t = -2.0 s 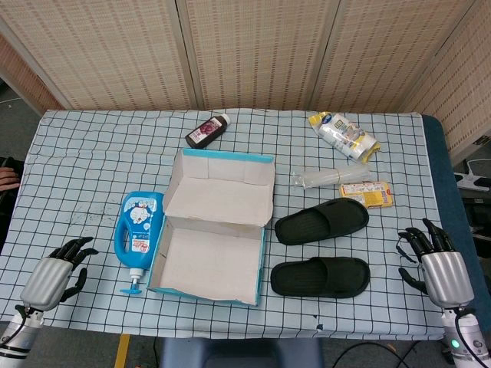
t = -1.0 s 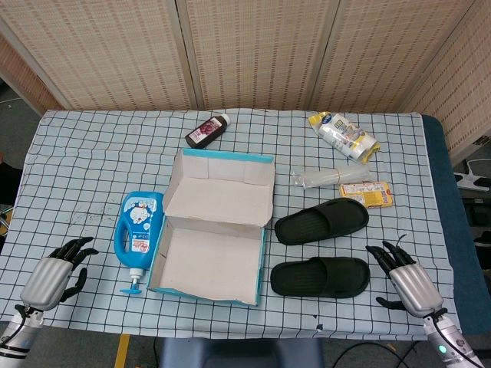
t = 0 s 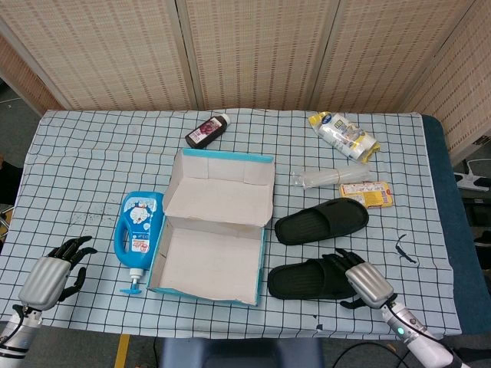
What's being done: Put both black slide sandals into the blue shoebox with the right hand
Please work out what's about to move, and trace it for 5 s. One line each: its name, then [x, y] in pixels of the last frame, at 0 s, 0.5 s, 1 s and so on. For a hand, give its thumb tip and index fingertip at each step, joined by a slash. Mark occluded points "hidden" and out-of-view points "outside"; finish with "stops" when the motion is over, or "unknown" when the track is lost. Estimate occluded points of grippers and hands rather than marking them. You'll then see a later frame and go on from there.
black slide sandal: [317, 279] [318, 279] [322, 280] [330, 266] [318, 255] [264, 260] [209, 270] [210, 272] [215, 275] [212, 275] [210, 276]
right robot hand: [341, 302]/[322, 256] [341, 301]/[323, 257] [343, 297]/[330, 260] [351, 287]/[342, 247] [339, 279]/[332, 235] [287, 280]/[275, 236] [232, 280]/[218, 245] [233, 281]/[219, 248] [236, 281]/[220, 251] [233, 278]/[218, 251] [236, 273]/[219, 246]

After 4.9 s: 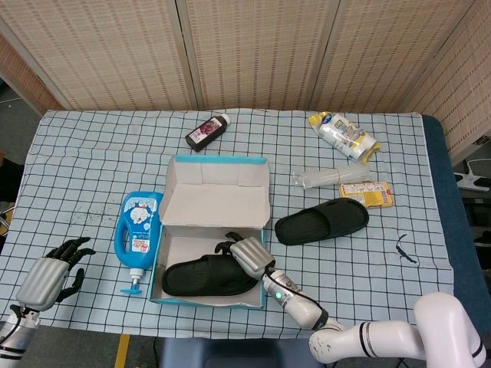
black slide sandal: [322, 222] [322, 222] [322, 222] [322, 222] [322, 223] [322, 219] [327, 210] [289, 214] [232, 222] [217, 237] [215, 247]
right robot hand: [232, 274]/[216, 251] [251, 265]/[234, 223] [304, 249]/[288, 201] [338, 242]/[323, 199] [336, 241]/[324, 204] [335, 236]/[324, 202] [338, 232]/[331, 194] [303, 239]/[295, 200] [246, 249]/[237, 212] [229, 261]/[219, 228] [225, 268]/[214, 237]

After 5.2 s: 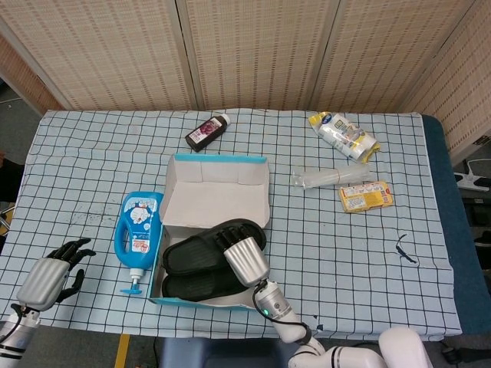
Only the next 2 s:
black slide sandal: [215, 248] [213, 260] [214, 266] [217, 261] [217, 255]
right robot hand: [225, 268]/[214, 237] [222, 278]/[211, 249] [225, 277]/[215, 246] [229, 265]/[217, 228] [240, 262]/[226, 223]

